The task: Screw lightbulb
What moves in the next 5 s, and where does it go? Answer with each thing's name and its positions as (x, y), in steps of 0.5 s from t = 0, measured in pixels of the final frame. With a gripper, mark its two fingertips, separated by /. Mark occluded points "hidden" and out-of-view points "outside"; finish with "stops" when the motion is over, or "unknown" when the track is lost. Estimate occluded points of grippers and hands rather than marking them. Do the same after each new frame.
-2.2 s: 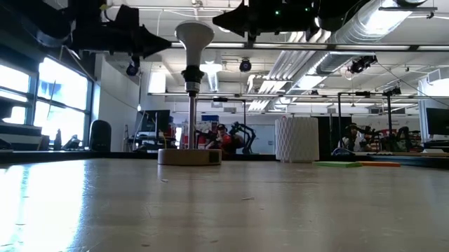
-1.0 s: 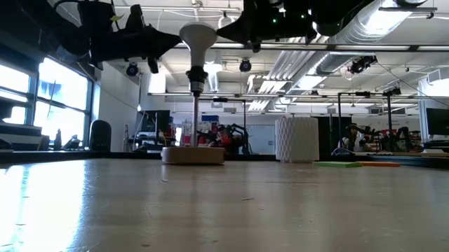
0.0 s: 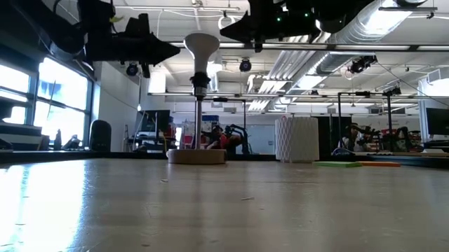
robot's left gripper: (181, 51)/(181, 51) (192, 44)/(192, 44) (191, 35)/(191, 35) (180, 55)/(180, 55) (190, 45)/(190, 45) (193, 47)/(193, 47) (184, 37)/(184, 37) (189, 36)/(189, 36) (191, 27)/(191, 27) (187, 46)/(187, 46) (196, 30)/(196, 30)
robot's right gripper: (222, 33)/(222, 33) (218, 34)/(218, 34) (224, 45)/(224, 45) (223, 41)/(223, 41) (222, 39)/(222, 39) (230, 49)/(230, 49) (218, 29)/(218, 29) (220, 39)/(220, 39) (227, 42)/(227, 42) (219, 37)/(219, 37) (233, 52)/(233, 52)

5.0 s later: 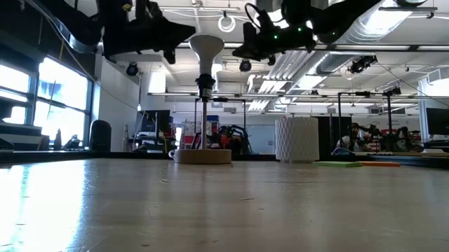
robot's left gripper: (196, 30)/(196, 30) (182, 48)/(182, 48) (196, 32)/(196, 32) (188, 44)/(188, 44) (193, 47)/(193, 47) (204, 30)/(204, 30) (187, 55)/(187, 55) (197, 47)/(197, 47) (204, 51)/(204, 51) (189, 54)/(189, 54) (198, 45)/(198, 45)
robot's right gripper: (233, 52)/(233, 52) (221, 32)/(221, 32) (228, 47)/(228, 47) (229, 45)/(229, 45) (222, 42)/(222, 42) (234, 52)/(234, 52) (224, 35)/(224, 35) (229, 47)/(229, 47) (236, 54)/(236, 54) (222, 34)/(222, 34) (224, 43)/(224, 43)

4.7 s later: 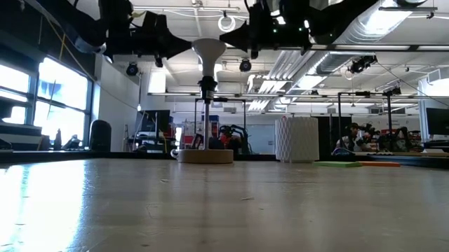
white light bulb: (208, 55) (213, 59) (213, 59) (213, 59) (213, 59) (213, 59) (213, 59) (213, 58) (212, 57) (208, 49) (204, 41)
robot's left gripper: (192, 46)/(192, 46) (204, 40)/(204, 40) (197, 61)/(197, 61) (196, 51)/(196, 51) (212, 40)/(212, 40) (208, 77)/(208, 77) (195, 68)/(195, 68) (193, 59)/(193, 59) (193, 59)/(193, 59) (191, 59)/(191, 59) (179, 47)/(179, 47)
robot's right gripper: (221, 36)/(221, 36) (231, 49)/(231, 49) (230, 47)/(230, 47) (227, 47)/(227, 47) (237, 57)/(237, 57) (244, 92)/(245, 93) (213, 112)/(217, 113) (210, 103)/(213, 105) (203, 111)/(207, 112) (202, 112)/(202, 112) (195, 106)/(195, 107)

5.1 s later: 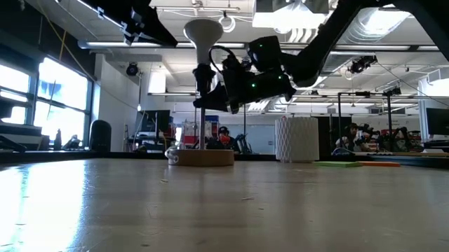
white light bulb: (203, 39) (203, 29) (205, 30) (206, 30) (207, 30) (210, 31) (219, 34) (224, 36) stops
lamp stand with round wooden base: (202, 120) (202, 118) (202, 118) (203, 118) (205, 118) (213, 118) (224, 119) stops
robot's left gripper: (178, 45)/(178, 45) (176, 45)/(176, 45) (171, 51)/(171, 51) (189, 26)/(189, 26) (195, 31)/(195, 31) (195, 28)/(195, 28) (193, 14)/(193, 14) (192, 38)/(192, 38) (208, 36)/(208, 36) (209, 28)/(209, 28) (204, 34)/(204, 34)
robot's right gripper: (195, 106)/(195, 107) (195, 108)/(196, 110) (223, 108)/(225, 110) (241, 27)/(239, 31) (221, 13)/(221, 15) (227, 16)/(227, 18) (236, 37)/(236, 37) (244, 23)/(244, 24) (244, 29)/(244, 30) (252, 41)/(253, 42) (250, 23)/(249, 24)

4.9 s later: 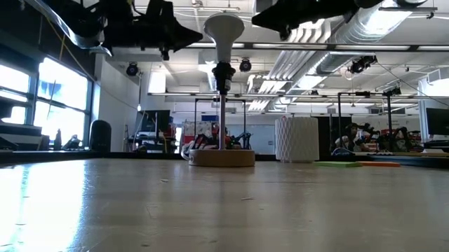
robot's left gripper: (204, 39)/(204, 39) (206, 30)/(206, 30) (207, 30)/(207, 30) (202, 25)/(202, 25) (204, 19)/(204, 19) (206, 26)/(206, 26) (207, 43)/(207, 43) (213, 28)/(213, 28) (212, 37)/(212, 37) (199, 46)/(199, 46) (206, 35)/(206, 35)
robot's right gripper: (255, 23)/(254, 25) (245, 31)/(245, 32) (254, 42)/(255, 43) (248, 14)/(248, 15) (242, 22)/(242, 24) (250, 41)/(250, 41) (242, 24)/(242, 25) (244, 36)/(244, 37) (247, 42)/(248, 43) (242, 21)/(242, 23) (244, 32)/(245, 33)

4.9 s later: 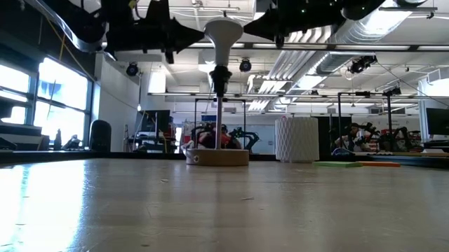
robot's left gripper: (205, 36)/(205, 36) (207, 43)/(207, 43) (202, 40)/(202, 40) (205, 33)/(205, 33) (207, 44)/(207, 44) (205, 37)/(205, 37) (210, 24)/(210, 24) (207, 52)/(207, 52) (200, 59)/(200, 59) (202, 39)/(202, 39) (206, 32)/(206, 32)
robot's right gripper: (244, 28)/(245, 30) (253, 45)/(253, 46) (244, 26)/(243, 27) (241, 37)/(241, 38) (248, 42)/(248, 43) (241, 26)/(241, 27) (245, 36)/(246, 37) (253, 65)/(253, 66) (244, 23)/(244, 28) (237, 25)/(237, 25) (242, 38)/(242, 39)

